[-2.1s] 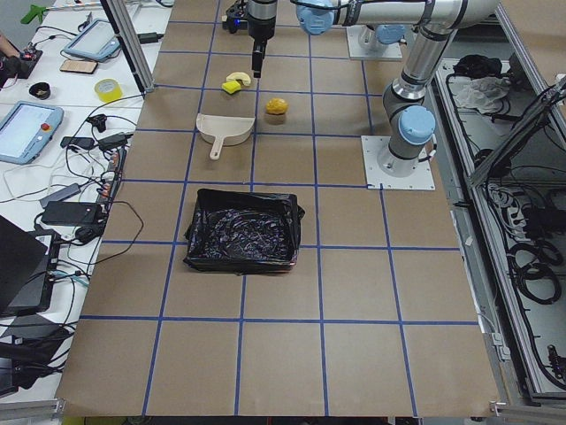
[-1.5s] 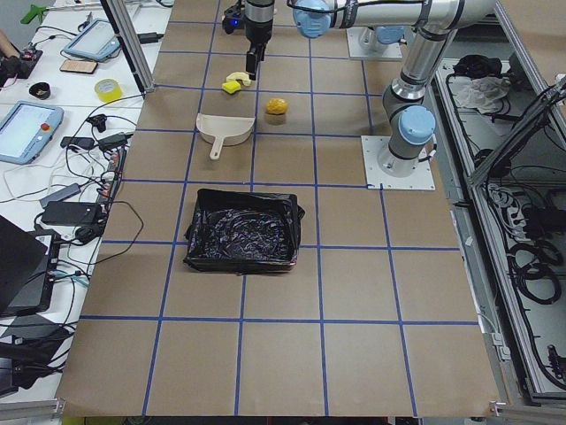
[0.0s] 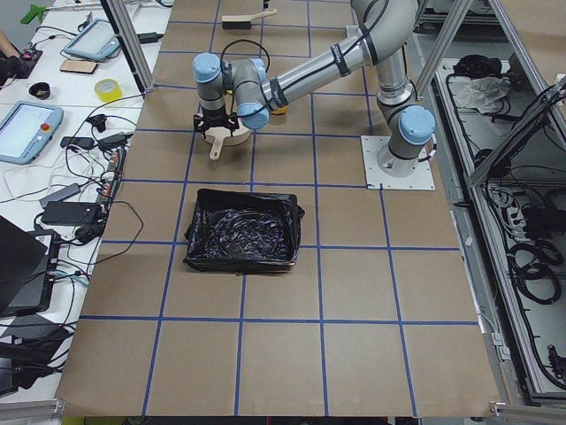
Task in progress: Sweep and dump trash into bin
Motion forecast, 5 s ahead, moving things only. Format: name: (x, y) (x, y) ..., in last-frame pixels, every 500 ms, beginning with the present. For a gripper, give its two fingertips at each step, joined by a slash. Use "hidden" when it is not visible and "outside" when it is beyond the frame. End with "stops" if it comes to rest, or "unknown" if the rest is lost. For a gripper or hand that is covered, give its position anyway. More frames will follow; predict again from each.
hand brush with black bristles: (243, 20) (243, 20) (243, 20) (243, 22) (241, 27) (239, 33) (238, 45) (237, 61) hidden hidden hidden
robot's left gripper: (207, 137)/(231, 135) (209, 143)/(233, 141) (210, 146)/(232, 143) (213, 149)/(235, 146) (213, 146)/(234, 144) (220, 143)/(225, 143) (223, 141)/(225, 141) stops
robot's right gripper: (266, 10)/outside (267, 17)/(263, 7) (269, 21)/(266, 12) (268, 21)/(267, 17) (268, 19)/(267, 16) (263, 27)/(263, 24) (263, 49)/(263, 45) (264, 65)/(264, 61) (260, 81)/(261, 77) (257, 101)/(259, 98) (254, 112)/(257, 109)

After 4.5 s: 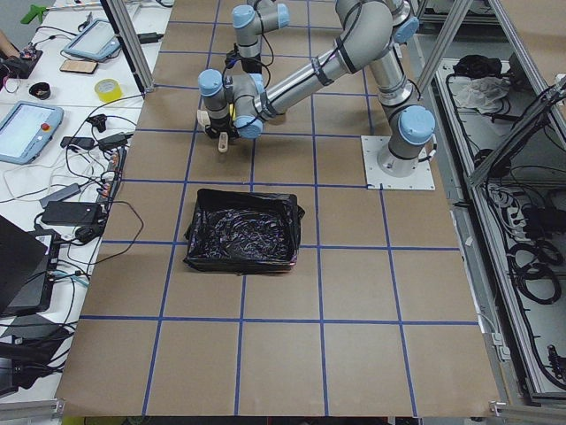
beige dustpan: (225, 123) (225, 127) (225, 131) (228, 134) (237, 135) (247, 136) (252, 136) stops
hand brush with black bristles: hidden hidden hidden (227, 60) (245, 62) (262, 64) (271, 73) hidden hidden hidden hidden
yellow sponge: (233, 111) (234, 118) (236, 125) (240, 131) (249, 132) (259, 134) (265, 132) stops
robot's left gripper: (226, 142)/(228, 141) (226, 141)/(228, 141) (225, 142)/(227, 142) (224, 155)/(227, 155) (234, 153)/(236, 153) (243, 156)/(245, 156) (253, 158)/(255, 158) stops
robot's right gripper: (257, 100)/(259, 96) (254, 112)/(257, 109) (251, 91)/(253, 88) (252, 62)/(254, 58) (269, 59)/(270, 55) (287, 69)/(289, 65) (299, 81)/(301, 76) (294, 91)/(296, 87) (290, 96)/(291, 92) (292, 104)/(294, 100) (290, 117)/(292, 113)

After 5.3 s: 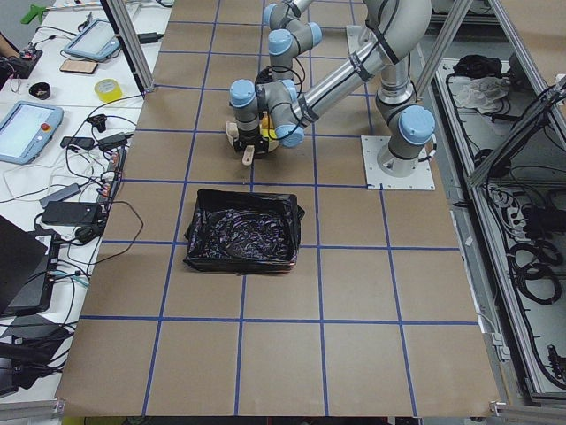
hand brush with black bristles: hidden hidden hidden hidden hidden hidden hidden hidden hidden (262, 67) (249, 35)
robot's right gripper: (286, 122)/(287, 118) (286, 122)/(288, 118) (294, 108)/(296, 104) (307, 101)/(308, 96) (315, 104)/(315, 99) (311, 111)/(311, 107) (302, 122)/(303, 117) (298, 124)/(300, 120) (302, 108)/(303, 103) (291, 73)/(293, 69) (273, 33)/(274, 30)

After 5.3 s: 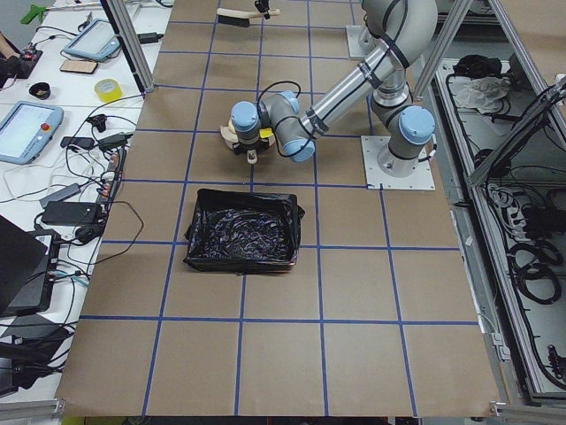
beige dustpan: (249, 139) (238, 144) (233, 163) (232, 183) (248, 208) (264, 232) (260, 231) (253, 229) (250, 234) (246, 238) (244, 240)
yellow sponge: (264, 133) (257, 134) hidden hidden hidden hidden (257, 251) hidden hidden hidden hidden
pale curved croissant: (237, 126) (226, 131) (221, 149) (217, 164) hidden hidden hidden hidden hidden hidden hidden
orange-yellow potato-like lump: hidden hidden hidden hidden hidden (246, 236) (262, 235) (272, 233) stops
robot's left gripper: (253, 152)/(253, 152) (245, 154)/(246, 154) (242, 168)/(243, 168) (264, 209)/(264, 208) (287, 236)/(287, 236) (293, 248)/(294, 247) (268, 234)/(269, 234) (250, 216)/(251, 215) (247, 208)/(247, 208) (243, 222)/(255, 218) (243, 256)/(271, 243)
robot's right gripper: (269, 20)/(270, 17) (266, 14)/(266, 11) (265, 18)/(265, 14) (266, 19)/(266, 15) (266, 21)/(266, 18) (266, 21)/(266, 18) (266, 22)/(266, 15) (264, 15)/(264, 5) outside outside outside

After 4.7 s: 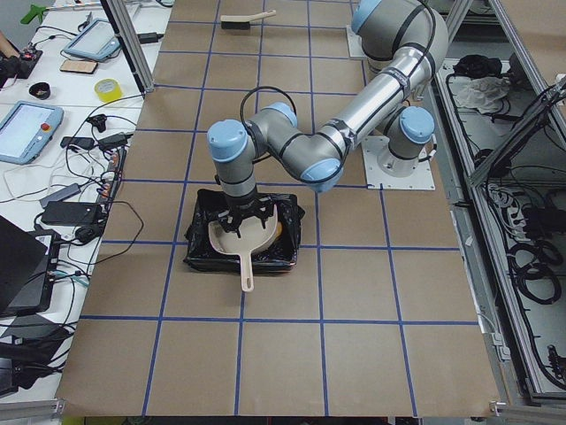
beige dustpan: (244, 240) (244, 240) (244, 240) (244, 239) (239, 240) (234, 235) (233, 218) (228, 187) (221, 147) (217, 134) (216, 135)
robot's left gripper: (242, 240)/(264, 231) (242, 266)/(269, 253) (237, 275)/(264, 263) (237, 273)/(258, 264) (242, 270)/(250, 266) (245, 259)/(253, 256) (250, 239)/(252, 238) (241, 204)/(244, 203) (222, 156)/(224, 156) (210, 151)/(212, 151) (208, 147)/(211, 147)

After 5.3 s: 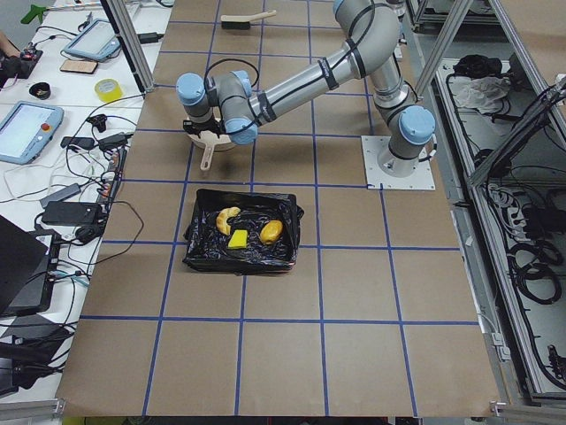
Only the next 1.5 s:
robot's left gripper: (203, 137)/(217, 137) (206, 110)/(230, 103) (223, 87)/(240, 72) (242, 75)/(246, 57)

